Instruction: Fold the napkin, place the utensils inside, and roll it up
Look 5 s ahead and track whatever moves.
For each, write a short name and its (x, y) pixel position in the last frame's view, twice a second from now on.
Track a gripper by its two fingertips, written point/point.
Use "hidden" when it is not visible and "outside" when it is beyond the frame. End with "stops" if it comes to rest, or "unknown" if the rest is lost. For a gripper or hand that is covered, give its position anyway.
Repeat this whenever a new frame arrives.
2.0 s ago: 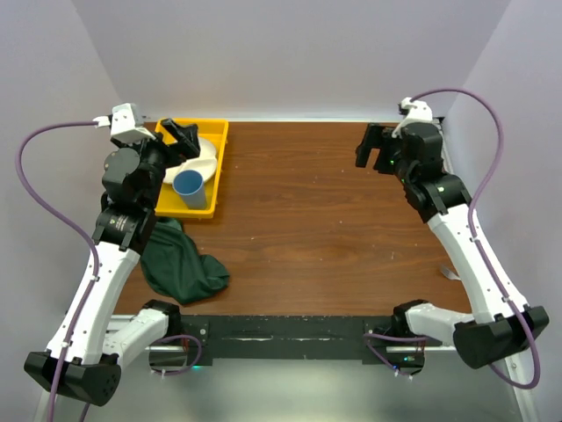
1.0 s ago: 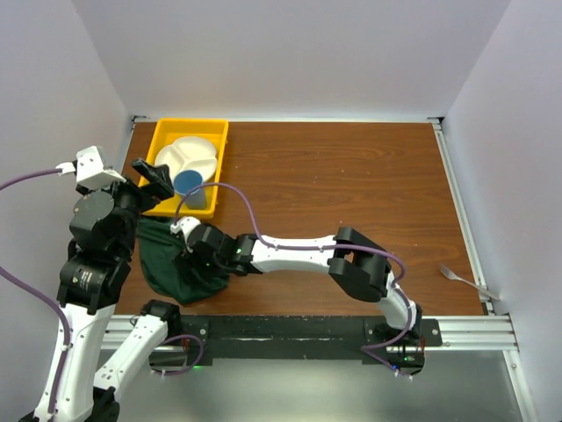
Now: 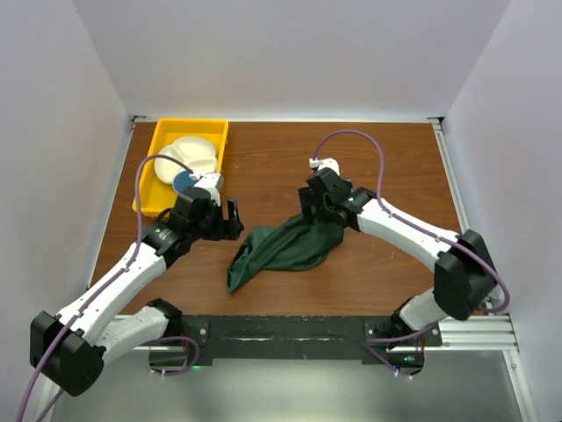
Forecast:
dark green cloth napkin: (286, 248) (288, 250) (291, 253) (296, 244) (310, 198) (314, 198) (309, 227) stops
robot's left gripper: (218, 225)/(241, 226) (220, 244)/(241, 245) (235, 243)/(252, 245) (253, 240)/(253, 240) (261, 122)/(261, 122) (234, 225)/(244, 225) (242, 240)/(256, 240) (250, 239)/(264, 239) stops
robot's right gripper: (311, 216)/(340, 209) (280, 216)/(306, 216) (300, 240)/(328, 243) (326, 231)/(327, 231) (352, 129)/(352, 129) (362, 259)/(394, 263) (325, 228)/(339, 227) (315, 229)/(330, 228) (326, 229)/(326, 229) (338, 244)/(351, 243) (329, 243)/(335, 242)

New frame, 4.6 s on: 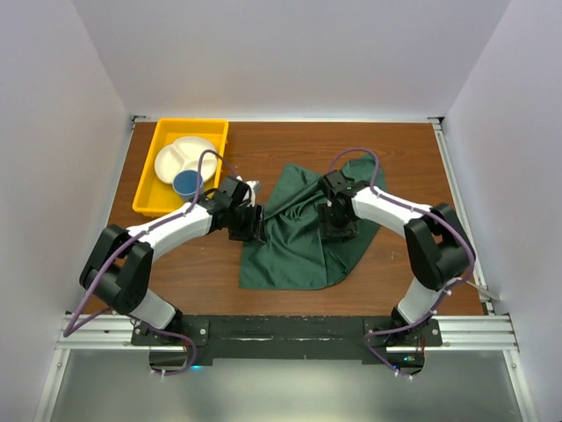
dark green cloth napkin: (309, 227) (309, 227) (314, 231) (316, 233) (317, 232) (313, 223) (312, 212) (314, 209) (314, 209) (320, 211) (321, 211)
robot's left gripper: (252, 240)/(266, 240) (251, 236)/(265, 237) (254, 240)/(267, 240) (273, 190)/(279, 191) (294, 182)/(294, 182) (268, 168)/(268, 168) (252, 159)/(253, 159) (272, 184)/(288, 187) (253, 233)/(268, 237) (252, 231)/(267, 235) (201, 217)/(227, 214)
robot's right gripper: (326, 242)/(342, 241) (334, 243)/(335, 242) (368, 270)/(369, 271) (354, 199)/(383, 207) (373, 173)/(380, 176) (368, 172)/(375, 175) (360, 153)/(374, 156) (372, 214)/(403, 221) (381, 248)/(394, 251) (399, 249)/(423, 270) (273, 244)/(299, 231)

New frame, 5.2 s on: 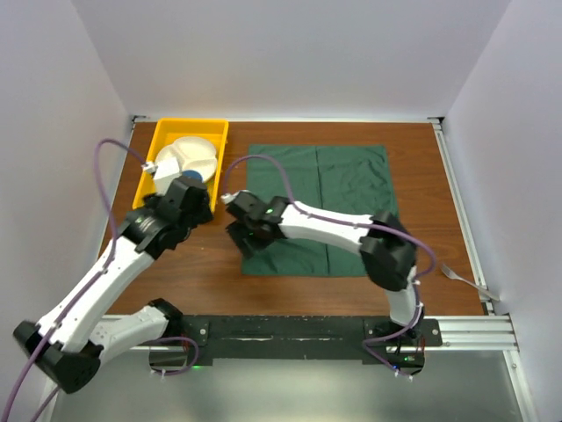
dark green cloth napkin: (321, 211) (321, 211) (321, 212) (321, 212) (321, 212) (319, 214) (328, 205) (339, 197) (345, 193) stops
robot's left gripper: (174, 218)/(202, 209) (139, 228)/(167, 213) (141, 228)/(169, 213) (141, 227)/(170, 213) (140, 227)/(168, 213) (140, 227)/(168, 213) (148, 224)/(175, 211) (160, 220)/(188, 210) (169, 220)/(196, 211) (172, 220)/(200, 211) (174, 219)/(201, 211)
robot's right gripper: (249, 253)/(269, 239) (240, 270)/(249, 262) (242, 274)/(250, 266) (235, 276)/(241, 269) (238, 279)/(245, 271) (241, 271)/(241, 271) (290, 211)/(290, 211) (348, 168)/(348, 168) (371, 150)/(371, 150) (379, 148)/(379, 148) (381, 150)/(381, 150)

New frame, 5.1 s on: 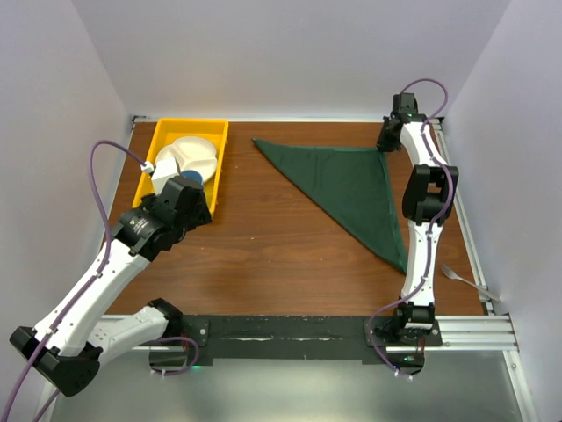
robot's left gripper: (174, 219)/(201, 210) (174, 219)/(202, 210) (213, 200)/(236, 197) (284, 161)/(284, 161) (273, 147)/(273, 147) (264, 149)/(264, 149) (264, 146)/(264, 146) (256, 145)/(256, 145) (264, 134)/(274, 132) (251, 184)/(268, 189) (243, 201)/(260, 205)
robot's right gripper: (381, 150)/(381, 150) (381, 147)/(381, 147) (380, 144)/(400, 151) (368, 196)/(382, 200) (377, 234)/(386, 237) (387, 253)/(397, 258) (390, 252)/(401, 259) (392, 258)/(403, 266) (369, 219)/(393, 230) (413, 217)/(432, 239) (462, 255)/(472, 280)

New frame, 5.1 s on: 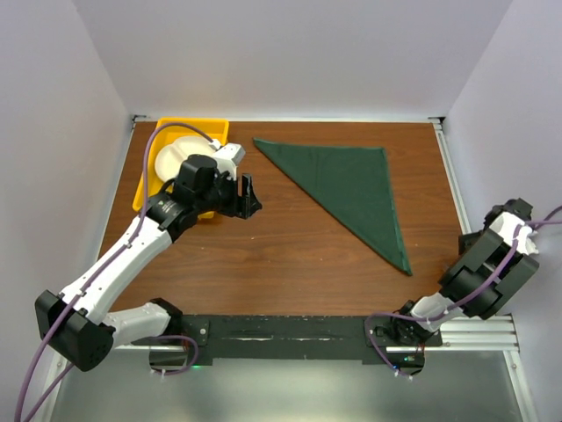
silver fork: hidden hidden hidden (433, 239) (423, 222) (410, 218) (361, 211) (350, 203) stops
robot's left gripper: (243, 201)/(260, 205) (241, 202)/(259, 207) (241, 202)/(259, 207) (240, 204)/(258, 208) (239, 208)/(256, 213) (243, 214)/(261, 218) (253, 220)/(270, 222) (245, 233)/(262, 234) (237, 236)/(255, 238) stops
robot's right gripper: (462, 256)/(472, 280) (457, 265)/(464, 285) (447, 260)/(450, 271) (417, 242)/(419, 244) (411, 227)/(412, 228) (411, 224)/(412, 225) (342, 227)/(342, 227) (342, 202)/(349, 200) (345, 200)/(350, 192) (342, 204)/(346, 197) (339, 208)/(343, 201)

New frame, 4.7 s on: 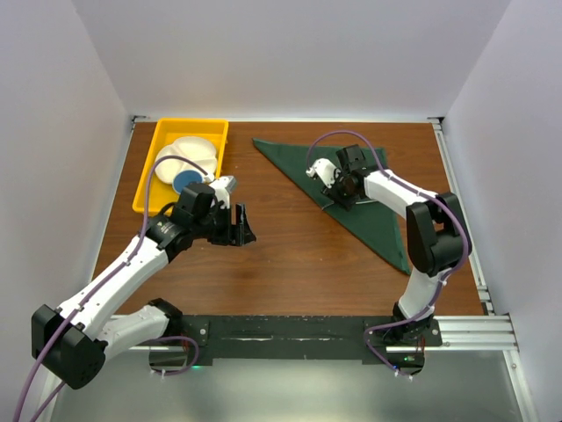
silver fork: (350, 203) (351, 204) (356, 191) (330, 203) (308, 241) (302, 252) (299, 244) (294, 236) (294, 238) (298, 235) (311, 210)
robot's left gripper: (236, 236)/(254, 238) (236, 235)/(254, 237) (236, 234)/(254, 236) (243, 220)/(262, 221) (254, 211)/(270, 214) (271, 216)/(283, 224) (278, 224)/(278, 224) (266, 220)/(266, 220) (269, 224)/(269, 224) (270, 223)/(270, 223) (233, 206)/(247, 205)
robot's right gripper: (341, 206)/(345, 198) (339, 205)/(342, 201) (344, 197)/(344, 197) (328, 181)/(328, 181) (295, 239)/(295, 239) (289, 239)/(289, 239) (287, 238)/(291, 238) (281, 239)/(290, 228) (287, 241)/(294, 229) (288, 237)/(288, 237) (314, 198)/(314, 198)

